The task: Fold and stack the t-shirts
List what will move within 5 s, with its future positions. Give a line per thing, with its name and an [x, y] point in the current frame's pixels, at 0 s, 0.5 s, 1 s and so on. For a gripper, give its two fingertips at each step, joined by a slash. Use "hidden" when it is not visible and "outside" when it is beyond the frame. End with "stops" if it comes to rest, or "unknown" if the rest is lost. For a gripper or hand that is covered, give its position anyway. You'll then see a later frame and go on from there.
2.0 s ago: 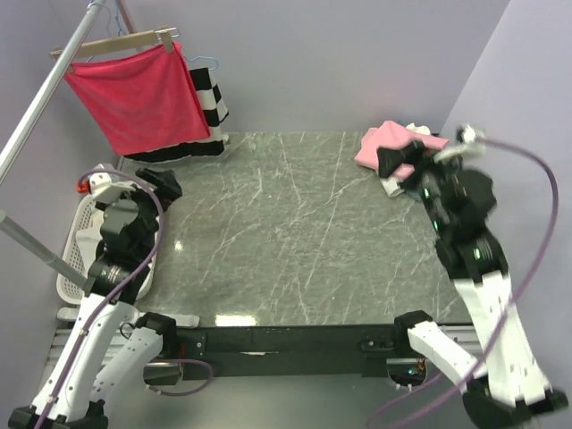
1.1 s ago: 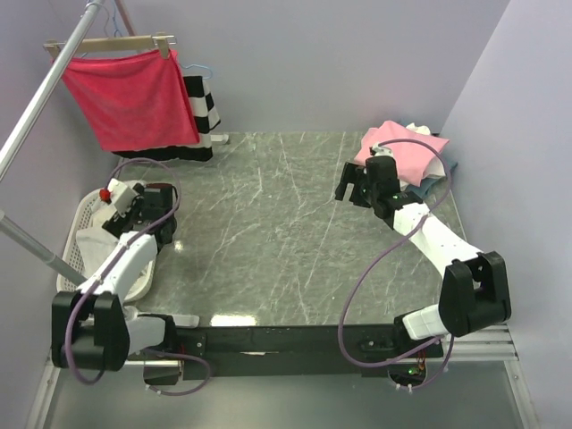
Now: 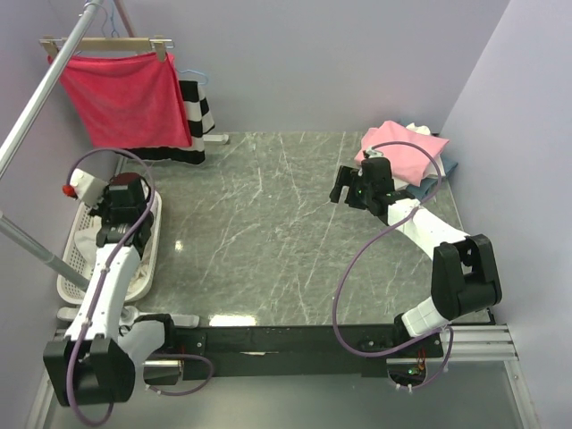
white t-shirt: [109, 228] [110, 227] [113, 221] [123, 213] [154, 197] [234, 164] [299, 160] [306, 222] stops
robot's left gripper: [111, 202]/[113, 200] [117, 228]/[127, 212] [119, 231]/[119, 231] [104, 197]/[104, 197] [143, 158]/[144, 158] [233, 118]/[233, 118] [257, 98]/[257, 98] [236, 192]/[261, 190] [181, 207]/[203, 196] [175, 209]/[194, 199] [219, 214]/[238, 209]
robot's right gripper: [332, 195]/[357, 201] [330, 193]/[355, 199] [327, 198]/[351, 204] [325, 203]/[349, 209] [325, 203]/[350, 209] [333, 183]/[358, 190] [337, 185]/[363, 193] [360, 177]/[388, 186] [348, 186]/[375, 194] [325, 202]/[351, 204] [327, 249]/[355, 253]

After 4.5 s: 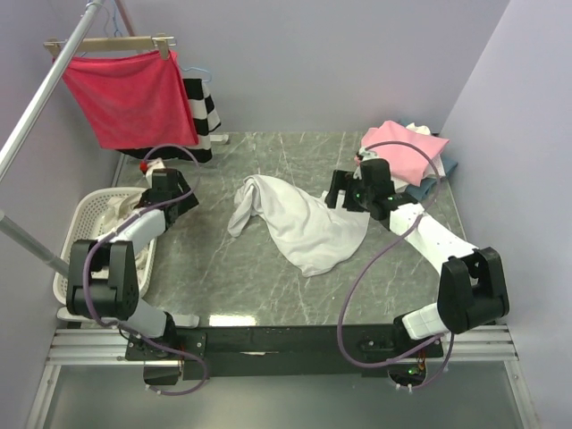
white t-shirt: [303, 222] [303, 222] [302, 220] [291, 206] [282, 195] [277, 221] [271, 242] [318, 272] stops
robot's left gripper: [172, 210]/[192, 200] [219, 212]/[238, 208] [236, 220]/[247, 218] [240, 208]/[240, 208] [193, 149]/[193, 149] [169, 159]/[169, 159] [134, 159]/[138, 157] [199, 190]/[199, 190] [231, 234]/[243, 232] [243, 290]/[253, 289] [241, 300]/[253, 298]
robot's right gripper: [326, 200]/[352, 202] [326, 247]/[353, 250] [327, 253]/[350, 258] [330, 228]/[330, 228] [355, 178]/[355, 178] [359, 196]/[359, 196] [371, 209]/[371, 209] [355, 198]/[355, 198] [356, 191]/[356, 191] stops

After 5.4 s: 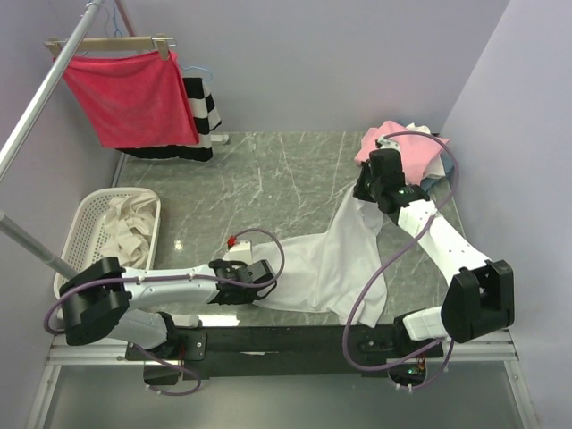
white t-shirt: [317, 267] [284, 250] [279, 248] [279, 248] [279, 248] [279, 248] [279, 248] [257, 240] [271, 246] [280, 260] [286, 241]
robot's left gripper: [247, 293]/[247, 293] [215, 233]/[215, 233] [203, 209]/[203, 209] [217, 204]/[217, 204] [222, 205]/[222, 205] [221, 210]/[221, 210] [217, 213]/[217, 213] [190, 191]/[190, 191] [146, 187]/[146, 187] [195, 187]/[195, 187] [227, 174]/[227, 174]
robot's right gripper: [358, 188]/[358, 188] [363, 200]/[363, 200] [346, 196]/[359, 199] [330, 212]/[351, 215] [317, 272]/[334, 276] [300, 283]/[316, 287] [297, 280]/[297, 280] [315, 239]/[315, 239] [361, 237]/[361, 237] [361, 188]/[361, 188] [350, 170]/[350, 170]

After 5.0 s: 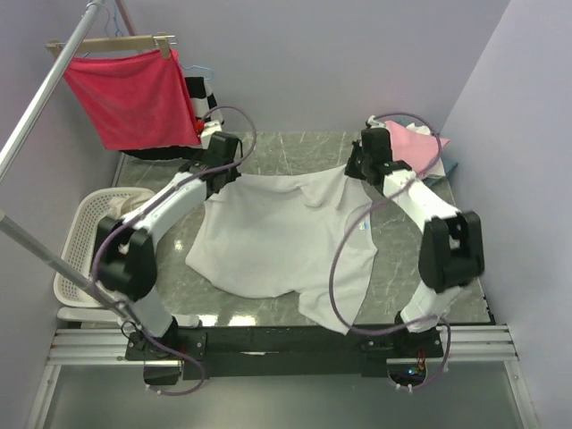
white t-shirt: [287, 240] [286, 231] [286, 229] [286, 233] [287, 242] [285, 249] stops
robot's left gripper: [227, 173]/[227, 173] [209, 164]/[227, 157] [206, 176]/[228, 168] [221, 237]/[240, 231] [217, 271]/[235, 264] [195, 233]/[222, 220] [197, 230]/[218, 220] [195, 231]/[210, 224] [196, 228]/[202, 225] [200, 220]/[200, 220] [193, 200]/[193, 200]
robot's right gripper: [348, 169]/[348, 169] [327, 142]/[346, 148] [326, 164]/[348, 169] [308, 236]/[331, 237] [320, 265]/[344, 268] [322, 221]/[348, 228] [326, 187]/[348, 196] [324, 187]/[345, 196] [323, 189]/[344, 196] [325, 189]/[345, 197] [325, 194]/[342, 200]

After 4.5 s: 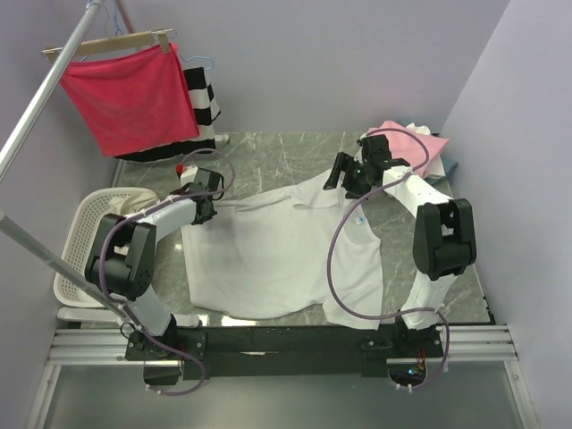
white t-shirt: [285, 251] [284, 251] [283, 250] [282, 241] [283, 232] [283, 241] [283, 244] stops
robot's left gripper: [200, 217]/[200, 217] [192, 200]/[192, 200] [190, 201]/[190, 201] [184, 183]/[184, 183] [187, 181]/[187, 181] [194, 185]/[194, 185] [192, 213]/[192, 213] [190, 213]/[190, 213] [187, 217]/[193, 214] [183, 200]/[203, 190] [201, 210]/[218, 203]
robot's right gripper: [325, 188]/[345, 196] [325, 193]/[341, 200] [330, 196]/[330, 196] [348, 161]/[348, 161] [353, 150]/[353, 150] [356, 171]/[356, 171] [356, 210]/[356, 210] [354, 212]/[354, 212] [338, 231]/[346, 236] [340, 188]/[357, 197] [334, 198]/[349, 207]

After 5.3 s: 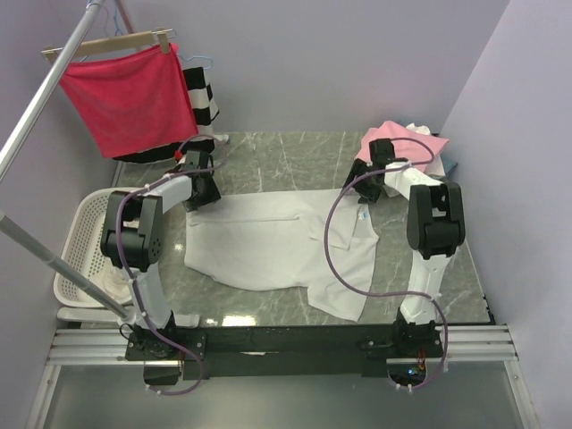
white t-shirt: [284, 245] [282, 224] [282, 224] [282, 224] [282, 224] [283, 224] [289, 223] [294, 222] stops
robot's left gripper: [197, 209]/[214, 201] [198, 190]/[215, 183] [187, 189]/[209, 178] [196, 246]/[216, 231] [197, 256]/[213, 241] [206, 247]/[208, 245] [220, 212]/[227, 209] [214, 210]/[236, 203] [196, 222]/[215, 212] [198, 216]/[212, 207] [201, 213]/[211, 207]
robot's right gripper: [342, 192]/[359, 201] [336, 173]/[352, 181] [346, 167]/[364, 174] [301, 221]/[320, 223] [302, 221]/[320, 223] [301, 222]/[319, 224] [298, 228]/[316, 231] [296, 230]/[313, 233] [295, 235]/[312, 237] stops

